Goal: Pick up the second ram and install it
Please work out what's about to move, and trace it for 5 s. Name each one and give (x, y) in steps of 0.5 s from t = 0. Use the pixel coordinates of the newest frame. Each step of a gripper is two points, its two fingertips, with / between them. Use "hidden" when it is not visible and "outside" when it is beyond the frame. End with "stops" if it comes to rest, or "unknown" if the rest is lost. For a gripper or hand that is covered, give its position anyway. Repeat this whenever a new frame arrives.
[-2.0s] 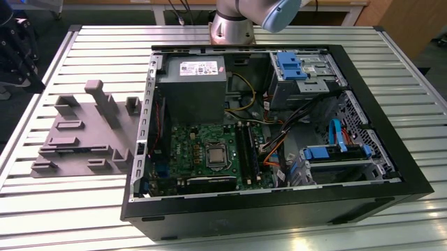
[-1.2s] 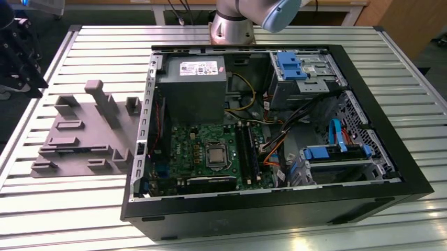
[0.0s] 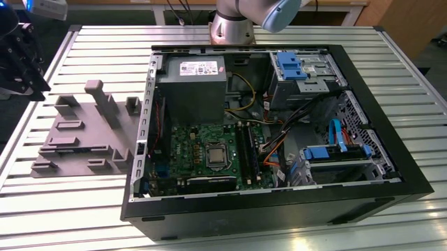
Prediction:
gripper: (46, 95)/(42, 104) (48, 97)/(44, 107) (51, 101)/(47, 110) (51, 105)/(47, 114) (52, 105)/(48, 114) (51, 104)/(48, 114) (52, 104)/(48, 114) (52, 104)/(48, 114) (52, 103)/(47, 114) (53, 103)/(48, 116) (55, 105)/(50, 118)

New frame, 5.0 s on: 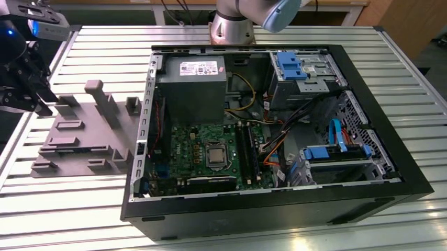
gripper: (55, 105)/(50, 118) (55, 106)/(50, 118) (55, 106)/(50, 118) (56, 106)/(51, 118) (57, 106)/(52, 119) (58, 109)/(54, 122) (58, 113)/(54, 125) stops

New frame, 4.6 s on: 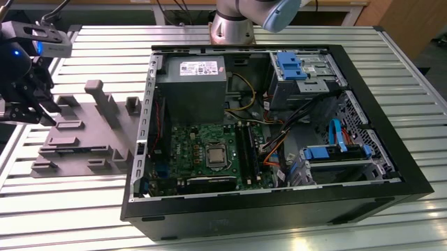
gripper: (58, 115)/(53, 127) (58, 116)/(54, 129) (58, 116)/(54, 129) (58, 117)/(54, 130) (60, 121)/(56, 133) (62, 125)/(58, 137) stops

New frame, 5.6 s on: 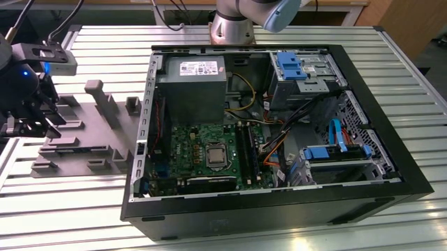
gripper: (63, 127)/(58, 139) (64, 129)/(60, 141) (66, 131)/(63, 144) (68, 135)/(64, 147) (70, 138)/(66, 150) (71, 140)/(67, 152) (73, 142)/(69, 154) stops

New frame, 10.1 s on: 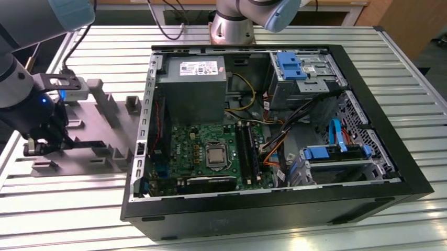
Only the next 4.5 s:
gripper: (71, 147)/(71, 149) (69, 145)/(69, 147) (69, 145)/(68, 147) (69, 145)/(68, 147) (68, 144)/(68, 146) (67, 144)/(67, 145) (67, 143)/(66, 145) stops

